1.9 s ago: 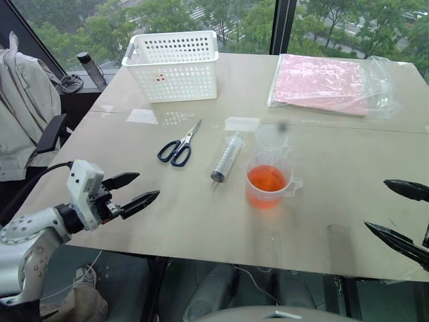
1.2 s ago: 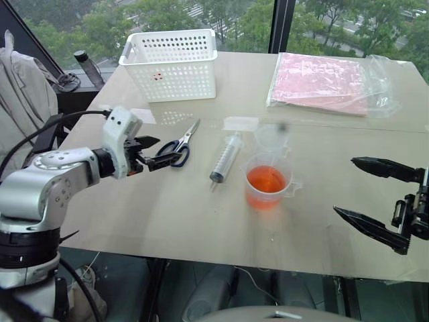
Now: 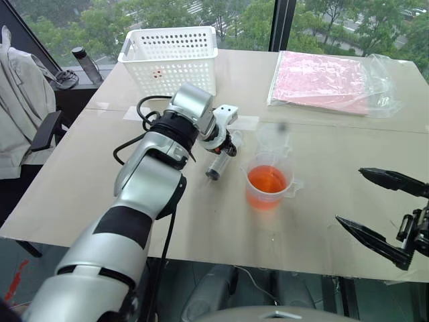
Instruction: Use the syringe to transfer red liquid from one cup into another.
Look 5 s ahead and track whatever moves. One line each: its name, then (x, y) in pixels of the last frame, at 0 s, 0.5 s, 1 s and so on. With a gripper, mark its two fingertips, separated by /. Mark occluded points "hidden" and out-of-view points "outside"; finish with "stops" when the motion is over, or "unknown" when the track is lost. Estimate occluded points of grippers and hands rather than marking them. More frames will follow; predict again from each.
clear plastic syringe: (224, 156) (214, 85) (264, 113) (279, 138) (278, 153) (277, 162) (279, 162) (278, 161) (276, 160) (276, 158) (275, 141)
left gripper: (222, 148)/(235, 154) (222, 75)/(227, 78) (265, 102)/(278, 118) (281, 128)/(290, 148) (277, 143)/(287, 162) (275, 152)/(285, 170) (277, 152)/(288, 170) (276, 151)/(286, 169) (273, 152)/(284, 170) (273, 152)/(284, 170) (272, 138)/(283, 154)
right gripper: (358, 170)/(335, 216) (360, 165)/(337, 210) (361, 158)/(336, 202) (360, 166)/(335, 206) (326, 140)/(307, 165) (300, 125)/(283, 142) (296, 134)/(285, 142) (290, 134)/(282, 140) (290, 131)/(282, 138) (290, 125)/(282, 132) (320, 146)/(305, 165)

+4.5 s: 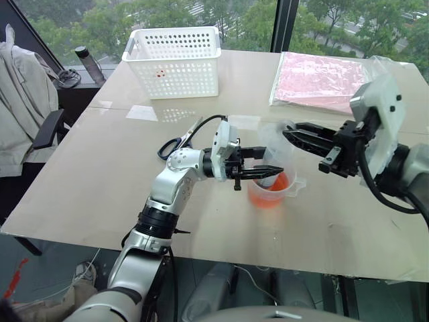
clear plastic syringe: (276, 158) (275, 141) (273, 125) (278, 77) (288, 76) (283, 107) (280, 113) (276, 113) (275, 113) (273, 94) (272, 74)
left gripper: (273, 152)/(284, 170) (272, 138)/(283, 154) (271, 125)/(282, 139) (276, 75)/(291, 85) (285, 75)/(300, 87) (280, 102)/(294, 116) (277, 108)/(290, 120) (273, 108)/(286, 120) (273, 108)/(286, 118) (271, 86)/(286, 95) (270, 64)/(285, 71)
right gripper: (290, 125)/(282, 132) (320, 146)/(305, 165) (349, 167)/(328, 197) (359, 158)/(333, 193) (344, 124)/(316, 157) (319, 71)/(287, 99) (308, 70)/(291, 82) (289, 76)/(284, 81) (289, 90)/(283, 97) (314, 111)/(301, 129) (340, 132)/(318, 160)

